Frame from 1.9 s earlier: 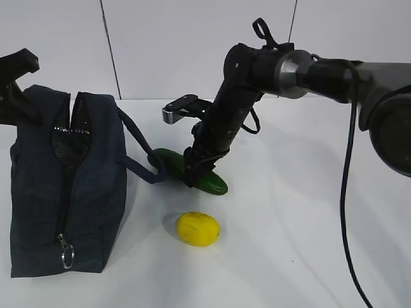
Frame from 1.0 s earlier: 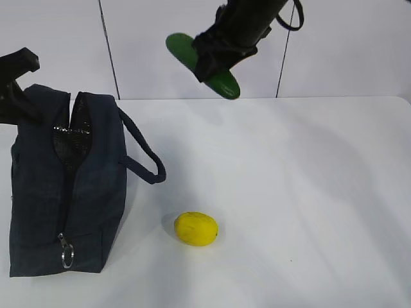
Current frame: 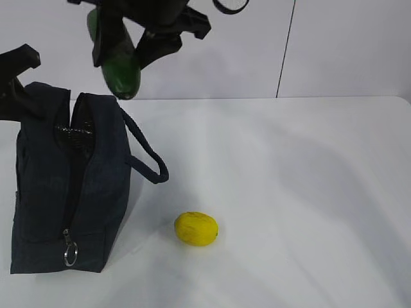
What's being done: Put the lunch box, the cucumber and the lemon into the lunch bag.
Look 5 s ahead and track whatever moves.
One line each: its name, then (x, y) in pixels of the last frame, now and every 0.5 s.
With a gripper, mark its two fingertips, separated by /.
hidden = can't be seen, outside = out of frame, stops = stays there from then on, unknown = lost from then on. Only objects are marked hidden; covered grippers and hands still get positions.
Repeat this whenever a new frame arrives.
navy lunch bag: (72, 180) (77, 177) (82, 174) (86, 172) (86, 172) (80, 174) stops
green cucumber: (114, 53) (105, 93) (105, 124) (111, 148) (105, 156) (92, 151) (85, 149) stops
robot's left gripper: (44, 116)/(44, 116) (56, 112)/(56, 112) (56, 107)/(56, 107) (61, 104)/(61, 104) (61, 105)/(61, 105) (55, 110)/(55, 110) (53, 113)/(53, 113) (53, 114)/(53, 114) (53, 114)/(53, 114) (53, 112)/(53, 112) (52, 110)/(52, 110)
robot's right gripper: (108, 54)/(139, 60) (93, 96)/(125, 98) (93, 115)/(123, 116) (97, 152)/(126, 151) (88, 151)/(128, 149) (77, 106)/(121, 103) (83, 76)/(125, 70) (167, 125)/(200, 105) (198, 194)/(221, 165) (186, 226)/(199, 192) (183, 236)/(194, 202)

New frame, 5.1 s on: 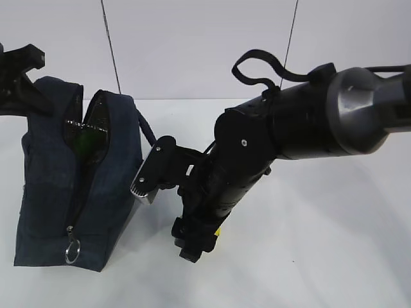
yellow lemon: (198, 229) (198, 229) (199, 228) (199, 227) (200, 217) (200, 193) (168, 142) (129, 99) (93, 114) hidden hidden
robot's right gripper: (184, 238)/(194, 204) (191, 230)/(202, 198) (194, 235)/(203, 204) (193, 238)/(202, 210) (194, 236)/(201, 213) (196, 208)/(204, 183) (178, 142)/(191, 117) (121, 107)/(139, 88) (79, 126)/(98, 107) (77, 133)/(102, 105) (122, 109)/(151, 97)

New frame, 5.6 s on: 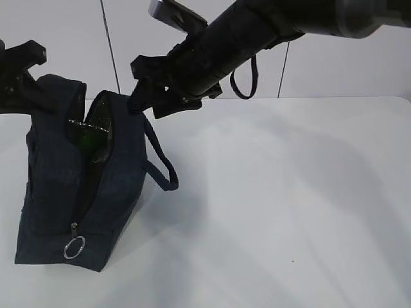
navy lunch bag: (82, 173) (82, 173) (115, 161) (161, 147) (207, 146) (244, 146) (245, 150) (246, 153) stops
green cucumber: (89, 148) (89, 148) (118, 135) (160, 121) (205, 117) (236, 116) hidden hidden hidden hidden hidden
yellow lemon: hidden hidden hidden (169, 150) (216, 148) (252, 141) (258, 145) (264, 149) stops
robot's left gripper: (56, 108)/(56, 108) (56, 108)/(56, 108) (76, 99)/(76, 99) (127, 89)/(127, 89) (182, 90)/(182, 90) (216, 96)/(216, 96) (212, 95)/(218, 91) (197, 103)/(215, 91) (154, 99)/(174, 93) (84, 106)/(107, 106) (14, 87)/(40, 89)
robot's right gripper: (135, 107)/(156, 110) (137, 121)/(141, 121) (143, 111)/(144, 111) (194, 96)/(195, 96) (242, 92)/(243, 92) (270, 82)/(270, 82) (265, 86)/(274, 84) (259, 88)/(281, 82) (275, 40)/(300, 35) (342, 60)/(370, 52) outside

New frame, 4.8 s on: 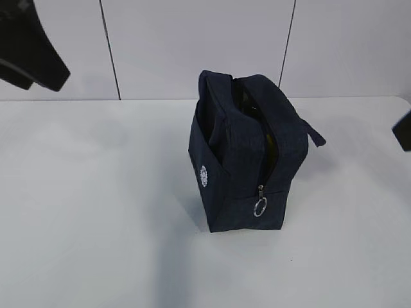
robot's left gripper: (40, 82)/(66, 84) outside outside outside outside outside outside stops
robot's right gripper: (400, 138)/outside outside outside outside (362, 207)/(387, 192) (349, 192)/(373, 176) (342, 201)/(365, 184) (335, 208)/(357, 191) (338, 195)/(364, 183) (299, 183)/(326, 167) (266, 216)/(290, 201)

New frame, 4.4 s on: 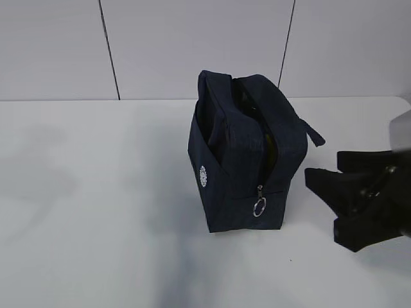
robot's right gripper: (309, 179)/(336, 163) (270, 211)/(294, 196) (261, 226)/(283, 212) (254, 223)/(276, 209) (251, 219)/(274, 205) (245, 218)/(268, 204) (245, 212)/(269, 201) (252, 209)/(266, 203) (253, 209)/(265, 203) (258, 207)/(261, 205) (259, 209)/(260, 209)

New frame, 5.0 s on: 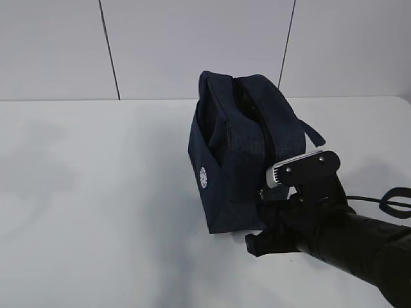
navy lunch bag: (246, 154) (245, 154) (246, 154) (247, 152) (248, 150) (247, 151) (240, 164) (233, 173) (230, 172) (227, 169) (222, 175)
robot's left gripper: outside outside outside outside outside outside (9, 133)/(25, 135) (59, 154)/(74, 156) (88, 153)/(99, 154) (94, 129)/(100, 136) (106, 134)/(113, 140)
robot's right gripper: (260, 210)/(260, 210) (253, 220)/(253, 220) (234, 210)/(235, 210) (255, 201)/(255, 201) (263, 171)/(264, 171) (265, 155)/(265, 154) (244, 165)/(244, 165) (228, 155)/(228, 154) (228, 151)/(229, 151) (225, 143)/(225, 142) (215, 121)/(215, 120)

